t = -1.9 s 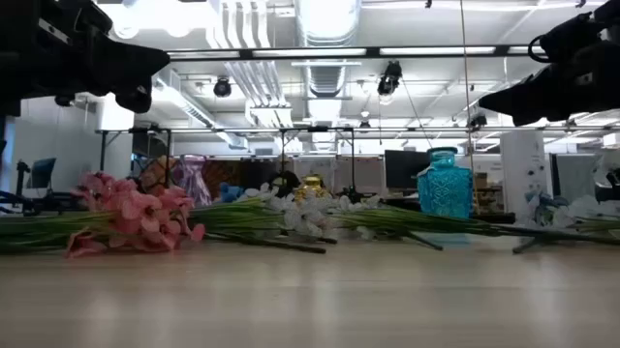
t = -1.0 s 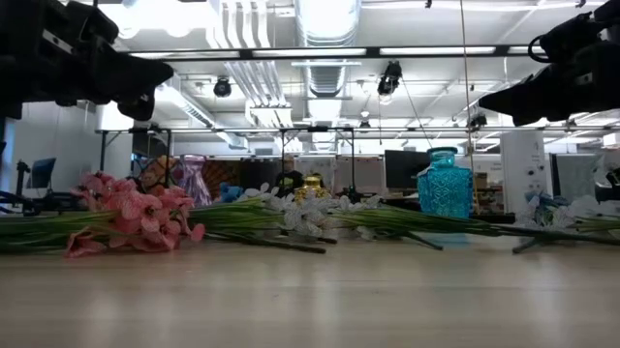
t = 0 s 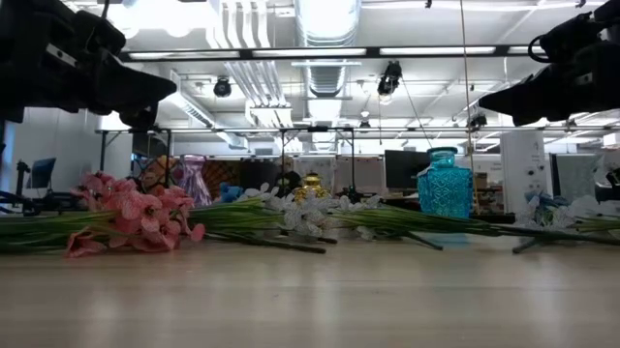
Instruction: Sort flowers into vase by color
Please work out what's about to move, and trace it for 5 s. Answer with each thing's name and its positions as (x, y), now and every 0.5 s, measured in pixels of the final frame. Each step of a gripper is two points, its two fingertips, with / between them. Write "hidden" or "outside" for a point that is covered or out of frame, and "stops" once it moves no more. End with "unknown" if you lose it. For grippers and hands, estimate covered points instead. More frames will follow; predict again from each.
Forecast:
white flower bouquet: (234, 217) (234, 217) (234, 217) (234, 217) (234, 217) (234, 217) (234, 217) (234, 217) (229, 216) (223, 216) (222, 217)
white flower bouquet: (417, 221) (417, 221) (417, 221) (417, 221) (417, 221) (417, 221) (417, 221) (417, 221) (409, 221) (404, 221) (403, 221)
robot's left gripper: (172, 90)/(172, 90) (156, 8)/(155, 8) outside outside (152, 4)/(151, 3) (153, 107)/(153, 107) (204, 159)/(204, 158) (218, 208)/(221, 208) (211, 213)/(216, 219) (198, 202)/(201, 209) (210, 201)/(217, 209)
robot's right gripper: (482, 113)/(480, 114) (482, 113)/(480, 114) (477, 95)/(476, 98) (475, 83)/(474, 86) stops

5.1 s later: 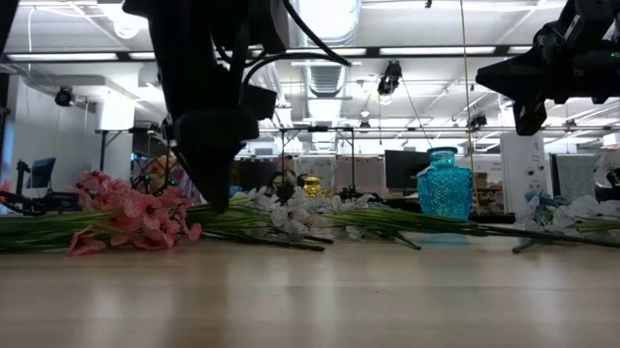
white flower bouquet: (222, 217) (224, 215) (227, 204) (225, 182) (222, 141) (222, 87) (223, 31) (229, 37) (205, 40) (202, 49) (202, 56)
white flower bouquet: (403, 221) (403, 221) (402, 220) (401, 217) (396, 214) (383, 216) (365, 222) (356, 226) stops
robot's left gripper: (210, 202)/(218, 211) (206, 226)/(212, 239) (211, 218)/(214, 223) (212, 194)/(213, 195) (220, 151)/(221, 151) (255, 78)/(256, 76) outside outside outside (203, 7)/(204, 5) (204, 20)/(206, 19)

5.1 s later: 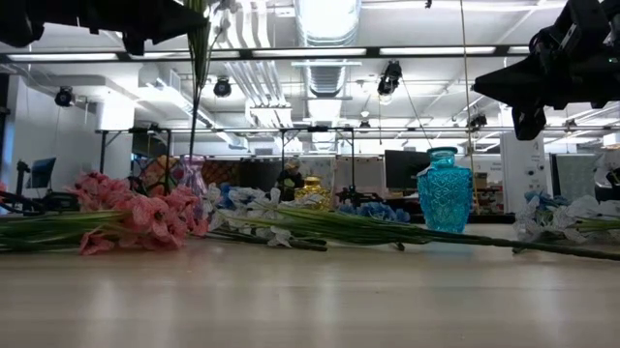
white flower bouquet: (202, 58) (205, 69) (206, 73) (210, 86) (221, 97) (224, 99) stops
robot's left gripper: (205, 24)/(207, 22) (208, 28)/(209, 26) (207, 35)/(211, 30) (206, 63)/(212, 55) (178, 92)/(186, 84) (157, 64)/(163, 50) (160, 28)/(169, 14) (157, 10)/outside (150, 24)/(143, 15) (143, 36)/(137, 29) (143, 35)/(138, 29)
robot's right gripper: (473, 95)/(472, 98) (473, 95)/(472, 98) (473, 95)/(472, 98) (473, 95)/(472, 98) (473, 95)/(472, 98) (482, 82)/(481, 85) (481, 101)/(481, 104) (477, 109)/(478, 112) (408, 122)/(419, 130) (366, 190)/(395, 192) (368, 232)/(397, 228)

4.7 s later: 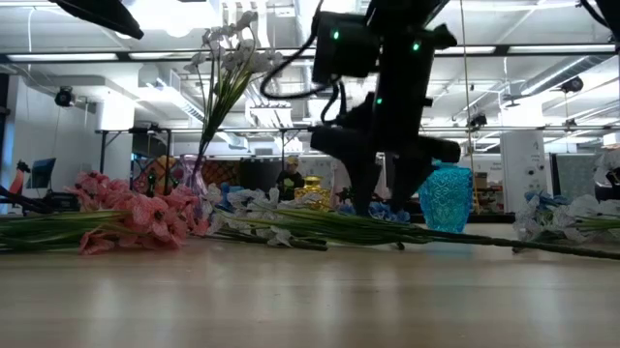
blue flower bouquet: (374, 220) (368, 219) (363, 217) (357, 174) (352, 102) (367, 59) (395, 34) (426, 26) (438, 38) (436, 50) (434, 56)
robot's left gripper: (142, 36)/(137, 30) (143, 35)/(139, 29) (145, 33)/(141, 28) (145, 32)/(143, 26) (150, 21)/(153, 14) (155, 13)/outside (140, 32)/(129, 10) (132, 39)/(123, 15) stops
robot's right gripper: (364, 214)/(394, 213) (366, 237)/(391, 234) (373, 234)/(378, 233) (375, 196)/(377, 196) (368, 104)/(369, 105) (360, 51)/(361, 52) (397, 22)/(398, 23) (413, 32)/(413, 33) (435, 47)/(436, 48) (431, 61)/(431, 62) (429, 65)/(430, 66)

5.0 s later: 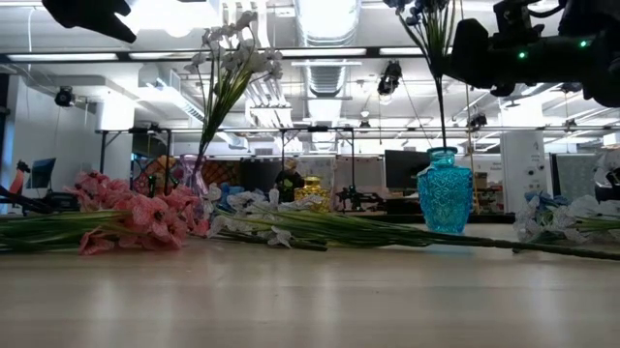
blue flower bouquet: (434, 56) (436, 84) (429, 106) (421, 114) stops
robot's left gripper: (134, 39)/(127, 15) (134, 39)/(127, 15) (134, 39)/(126, 15) (140, 33)/(139, 6) (138, 45)/(136, 19) (98, 73)/(79, 44) (72, 97)/(35, 69) (66, 46)/outside (105, 21)/outside (142, 21)/outside outside
robot's right gripper: (429, 65)/(430, 66) (427, 64)/(432, 68) (425, 67)/(435, 74) (426, 74)/(442, 82) (424, 69)/(446, 70) (433, 43)/(453, 51) (406, 17)/(415, 37) (405, 40)/(406, 63) (390, 127)/(391, 140) (369, 221)/(375, 220) (362, 241)/(368, 237)

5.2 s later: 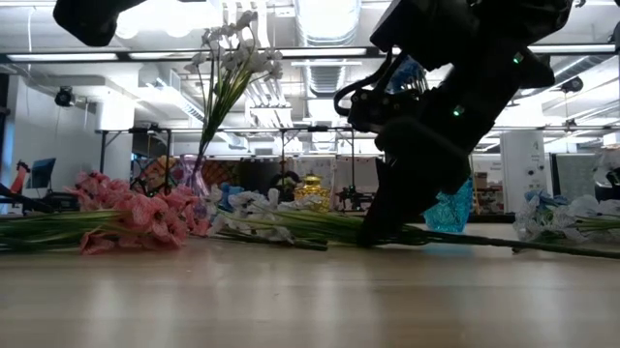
white flower bouquet: (357, 227) (357, 204) (360, 146) (364, 80) (368, 14) (350, 14) (343, 14) (340, 12) (313, 12) (232, 5) (182, 16)
robot's left gripper: outside outside outside outside outside outside outside outside outside outside (188, 25)/(188, 25)
robot's right gripper: (362, 240)/(366, 237) (365, 222)/(365, 221) (361, 136)/(362, 137) outside outside outside outside outside outside outside outside

